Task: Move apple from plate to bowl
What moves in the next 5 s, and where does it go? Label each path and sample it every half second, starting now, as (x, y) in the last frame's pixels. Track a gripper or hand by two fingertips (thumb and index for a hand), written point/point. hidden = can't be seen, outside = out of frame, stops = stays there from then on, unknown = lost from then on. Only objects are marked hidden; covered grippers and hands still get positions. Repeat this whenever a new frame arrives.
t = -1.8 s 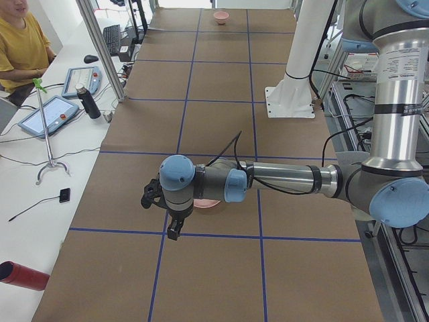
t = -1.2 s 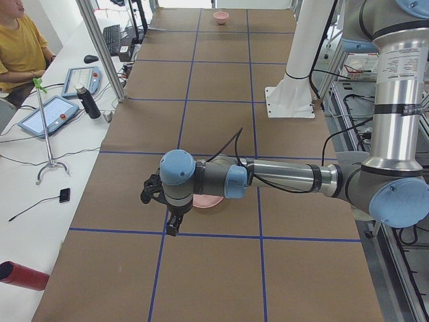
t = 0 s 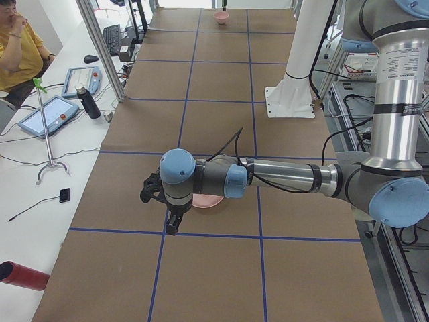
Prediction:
small pink bowl: (221, 17) (221, 17) (221, 17) (221, 18) (222, 18) (218, 20) (207, 24) (196, 28) (190, 40) (193, 66) (201, 92)
hand on the left: (21, 19)/(27, 20) (28, 38)/(33, 40) (35, 57)/(39, 60) (37, 70)/(42, 73) (30, 66)/(34, 68) (23, 63)/(27, 66) (16, 62)/(19, 66) (9, 60)/(11, 66) (4, 56)/(6, 61) (4, 53)/(7, 56) (6, 60)/(9, 65)
hand on the right: (50, 59)/(52, 62) (48, 60)/(51, 64) (47, 62)/(49, 66) (43, 62)/(46, 67) (36, 60)/(40, 65) (31, 59)/(37, 64) outside outside outside outside outside
robot's right gripper: (223, 16)/(222, 12) (222, 16)/(222, 13) (223, 17)/(223, 14) (223, 18)/(223, 16) (222, 18)/(223, 18) (221, 18)/(221, 18) (210, 14)/(210, 14) (197, 20)/(197, 20) (192, 41)/(192, 41) (202, 72)/(202, 72) (207, 89)/(207, 89)

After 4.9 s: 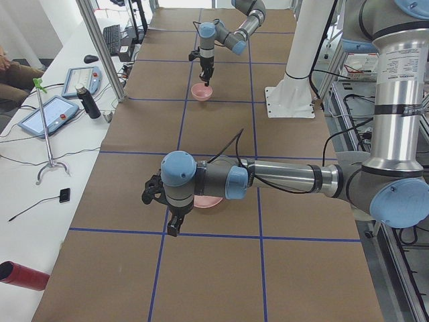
red apple: hidden hidden hidden hidden hidden (206, 184) (206, 184) (206, 184) (206, 183) (206, 182) (205, 153)
hand on the left: (7, 61)/(9, 66) (5, 58)/(8, 64) (4, 55)/(6, 62) (3, 53)/(6, 59) (3, 51)/(7, 55) (5, 55)/(9, 58) (9, 67)/(14, 70) (11, 67)/(15, 71) (13, 64)/(17, 69) (14, 62)/(18, 68) (22, 59)/(27, 64)
hand on the right: outside outside outside outside outside outside (6, 59)/(11, 62) (14, 56)/(22, 59) stops
robot's left gripper: (177, 231)/(187, 207) (177, 231)/(187, 207) (176, 230)/(186, 206) (168, 223)/(181, 201) (167, 217)/(181, 196) (176, 203)/(185, 184) (187, 191)/(193, 174) (198, 190)/(203, 173) (203, 194)/(208, 178) (204, 191)/(209, 178) (204, 157)/(208, 145)
robot's right gripper: (207, 87)/(207, 87) (207, 92)/(208, 91) (204, 90)/(208, 86) (187, 59)/(192, 54) (181, 30)/(183, 25) (195, 14)/(193, 9) (207, 12)/(204, 7) (211, 11)/(209, 6) stops

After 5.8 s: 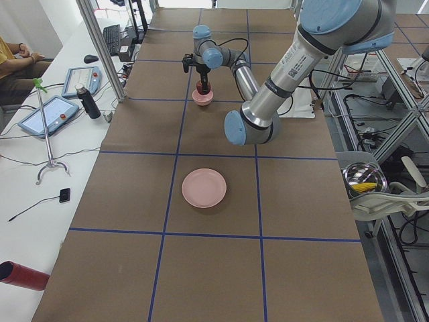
hand on the left: (39, 54)/(45, 57) (44, 53)/(50, 55) (50, 52)/(55, 54) (47, 53)/(53, 56) (37, 50)/(43, 52) (23, 42)/(27, 42) (8, 34)/(11, 32) outside outside outside outside
hand on the right: (21, 52)/(22, 56) (32, 48)/(34, 52) (42, 44)/(47, 47) (43, 48)/(48, 51) (39, 51)/(45, 55) (34, 52)/(40, 56) (29, 53)/(35, 57) (26, 56)/(32, 60) stops
robot's left gripper: (206, 94)/(205, 84) (202, 97)/(201, 88) (202, 101)/(202, 92) (202, 98)/(202, 87) (196, 102)/(198, 90) (174, 133)/(180, 120) (163, 180)/(172, 164) (178, 230)/(187, 208) (185, 241)/(192, 216) stops

